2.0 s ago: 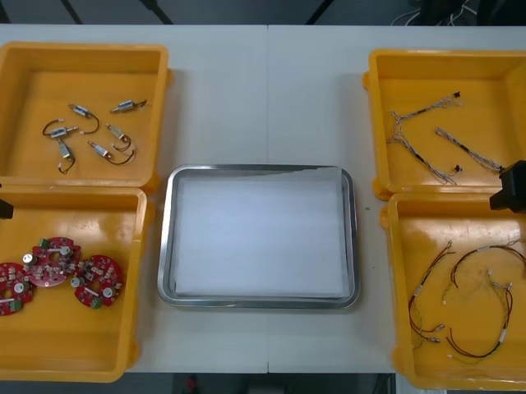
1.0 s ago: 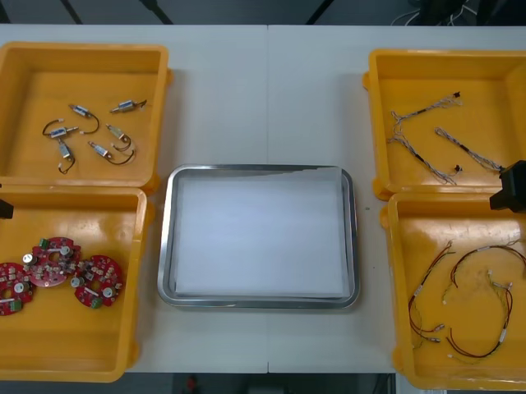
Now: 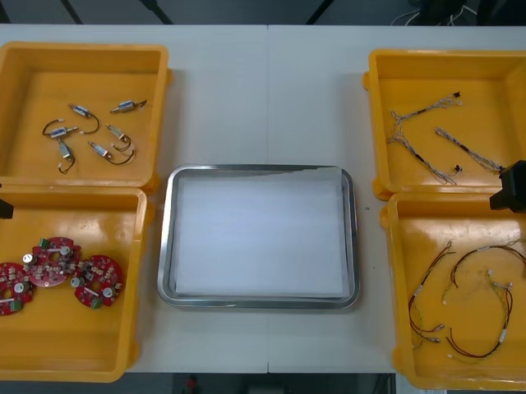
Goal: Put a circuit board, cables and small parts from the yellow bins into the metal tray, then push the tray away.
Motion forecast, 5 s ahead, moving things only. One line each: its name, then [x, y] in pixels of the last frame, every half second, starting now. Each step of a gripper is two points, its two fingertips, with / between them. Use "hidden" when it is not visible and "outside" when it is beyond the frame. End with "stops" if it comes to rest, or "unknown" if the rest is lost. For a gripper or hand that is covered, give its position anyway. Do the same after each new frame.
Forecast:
left gripper: [12, 212]/[1, 185] [12, 212]/[1, 185] [12, 212]/[1, 185] [9, 222]/[1, 196] [6, 231]/[0, 206] [3, 241]/[0, 217] [7, 257]/[9, 235] [11, 274]/[18, 253] [15, 290]/[27, 271] [16, 298]/[30, 281] [19, 304]/[31, 285]
right gripper: [491, 204]/[501, 175] [491, 204]/[501, 175] [486, 227]/[495, 198] [495, 250]/[505, 224] [505, 274]/[516, 249] [514, 297]/[524, 275] [507, 308]/[520, 288] [499, 320]/[514, 301] [491, 331]/[508, 314] [481, 333]/[505, 318] [488, 330]/[508, 324]

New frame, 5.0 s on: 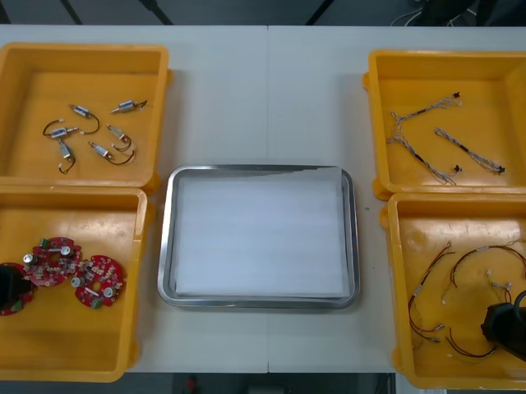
red round circuit board: [8, 289] [8, 289] [8, 289] [8, 289] [8, 288] [9, 282] [10, 275] [8, 272] [0, 255] [0, 239] [2, 220]
red round circuit board: [52, 262] [53, 262] [53, 262] [53, 262] [53, 261] [57, 258] [60, 254] stops
red, black and yellow cable: [488, 322] [485, 320] [491, 296] [498, 272] [502, 247] [495, 223] [491, 221] [491, 224] [494, 229] [491, 232] [490, 232]
left gripper: [19, 304]/[31, 285] [21, 305]/[33, 286] [22, 305]/[33, 287] [22, 305]/[33, 287] [23, 304]/[34, 287] [24, 300]/[32, 284] [25, 295]/[29, 284] [21, 292]/[25, 282] [6, 276]/[9, 265] [1, 259]/[2, 249] [16, 240]/[20, 230]
right gripper: [488, 330]/[508, 324] [497, 328]/[504, 326] [506, 296]/[512, 293] [515, 264]/[520, 260] [520, 233]/[524, 228] [509, 212]/[513, 207] [502, 207]/[505, 202] [503, 209]/[506, 205] [504, 214]/[507, 209] [500, 217]/[504, 212] [499, 218]/[502, 213]

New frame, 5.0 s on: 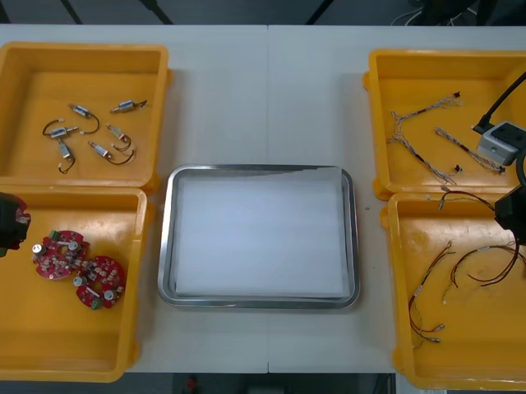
red round circuit board: [2, 220] [48, 220] [107, 235] [156, 236] [187, 241] [204, 245] [205, 250] [208, 258] stops
left gripper: [16, 240]/[20, 230] [61, 239]/[65, 228] [120, 250]/[124, 240] [168, 246]/[173, 236] [198, 250]/[202, 240] [215, 254]/[219, 244] [216, 258]/[220, 247] [219, 266]/[224, 255] [219, 269]/[225, 256] [212, 271]/[228, 248] [185, 254]/[211, 230]

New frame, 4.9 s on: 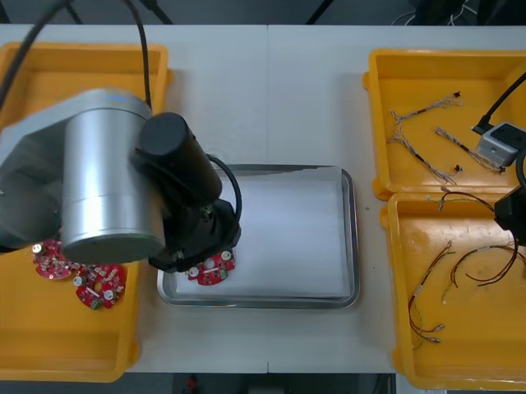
red, black and yellow cable: [490, 232] [452, 231] [414, 229] [375, 245] [336, 261] [297, 277] [294, 275] stops
left gripper: [197, 264]/[222, 240] [137, 214]/[170, 193] [77, 163]/[118, 147] [59, 142]/[87, 120] [41, 120]/[57, 94] [23, 98]/[27, 67] [36, 110]/[38, 80] [49, 123]/[50, 95] [57, 133]/[58, 108] [59, 138]/[61, 116] [59, 142]/[61, 121]
right gripper: [499, 218]/[502, 213] [461, 216]/[464, 211] [422, 215]/[426, 210] [381, 232]/[384, 227] [340, 248]/[342, 243] [298, 265]/[300, 259] [296, 267]/[299, 254] [298, 256]/[302, 236] [329, 216]/[334, 193] [387, 178]/[393, 153] [446, 160]/[456, 132]

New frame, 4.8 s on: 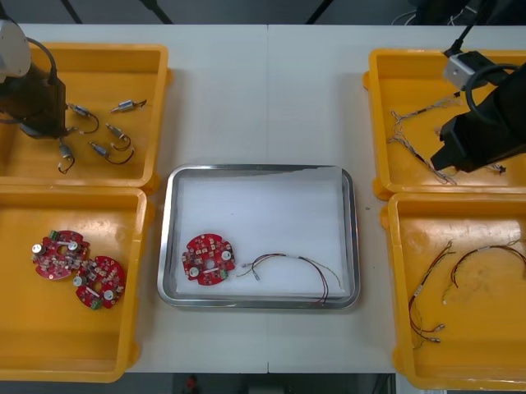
small silver solenoid with black wire: [58, 130] [58, 131] hidden hidden hidden hidden [43, 102] [78, 125] [131, 154] hidden hidden
twisted black and white cable: [471, 152] [471, 152] [471, 152] [471, 152] [471, 152] [471, 152] [471, 152] [471, 152] [470, 152] [476, 147] [485, 138]
left gripper: [59, 140]/[62, 119] [58, 144]/[60, 124] [57, 144]/[60, 127] [57, 142]/[59, 130] [57, 141]/[59, 133] [51, 132]/[57, 125] [44, 120]/[54, 115] [72, 139]/[82, 135] [123, 167]/[133, 163] [160, 184]/[170, 179] [182, 195]/[191, 190]
right gripper: [432, 164]/[441, 135] [467, 155]/[478, 126] [478, 151]/[489, 124] [482, 148]/[494, 125] [487, 145]/[499, 126] [469, 152]/[481, 135] [456, 158]/[468, 143] [456, 158]/[467, 143] [459, 155]/[466, 146] [468, 148]/[473, 142] [481, 139]/[485, 134]

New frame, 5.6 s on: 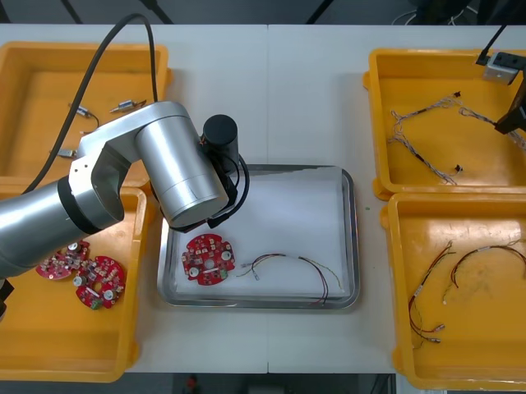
twisted black and white cable: [496, 127] [488, 119] [481, 111] [463, 111] [407, 144] [351, 178] [314, 198] [302, 209] stops
left gripper: [208, 209]/[217, 204] [189, 205]/[206, 193] [170, 200]/[195, 182] [146, 192]/[176, 168] [104, 170]/[129, 144] [62, 148]/[82, 119] [43, 143]/[60, 114] [37, 145]/[52, 118] [45, 154]/[59, 128] [54, 163]/[69, 138] [60, 170]/[75, 146]
right gripper: [496, 129]/[500, 124] [487, 120]/[491, 115] [478, 111]/[482, 106] [460, 111]/[463, 106] [404, 146]/[407, 141] [348, 181]/[351, 175] [310, 201]/[312, 195] [299, 212]/[300, 206] [303, 216]/[306, 201] [327, 199]/[332, 177] [363, 168]/[372, 146]

